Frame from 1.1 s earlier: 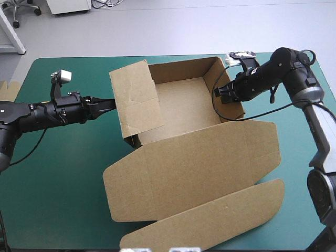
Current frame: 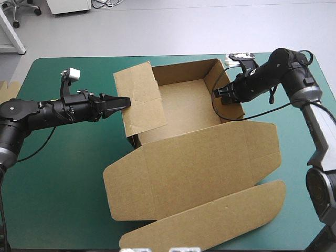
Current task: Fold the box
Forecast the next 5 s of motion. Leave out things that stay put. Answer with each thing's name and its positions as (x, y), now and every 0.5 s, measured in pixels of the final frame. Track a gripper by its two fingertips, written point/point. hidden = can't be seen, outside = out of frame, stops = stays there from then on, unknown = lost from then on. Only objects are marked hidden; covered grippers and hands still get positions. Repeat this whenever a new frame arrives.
brown cardboard box: (192, 158) (191, 159) (192, 160) (187, 160) (181, 159) (175, 159) (177, 159) (178, 160) (165, 164) (163, 166) (169, 167)
left gripper: (130, 100)/(130, 103) (136, 98)/(137, 101) (142, 101)/(142, 104) (138, 104)/(138, 106) (132, 105)/(132, 108) (126, 107)/(126, 110) (124, 108)/(124, 111) (122, 107)/(122, 110) (115, 106)/(115, 108) (116, 105)/(116, 107) (121, 109)/(121, 111)
right gripper: (222, 99)/(223, 102) (220, 101)/(221, 104) (220, 102)/(221, 105) (215, 103)/(216, 105) (210, 103)/(211, 105) (204, 103)/(205, 106) (207, 104)/(208, 106) (210, 105)/(211, 107) (203, 109)/(204, 112) (202, 113)/(203, 115) (207, 114)/(208, 116)

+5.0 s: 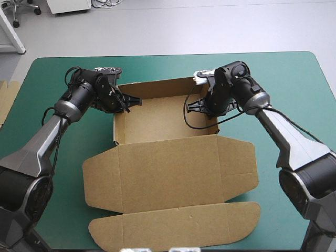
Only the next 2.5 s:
left gripper: (121, 109)/(121, 111) (125, 115)/(125, 117) (125, 117)/(125, 119) (126, 118)/(126, 120) (130, 119)/(132, 120) (133, 115)/(135, 115)
right gripper: (207, 114)/(208, 116) (206, 120)/(207, 122) (206, 121)/(207, 123) (205, 123)/(206, 125) (200, 125)/(202, 126) (194, 114)/(196, 114)

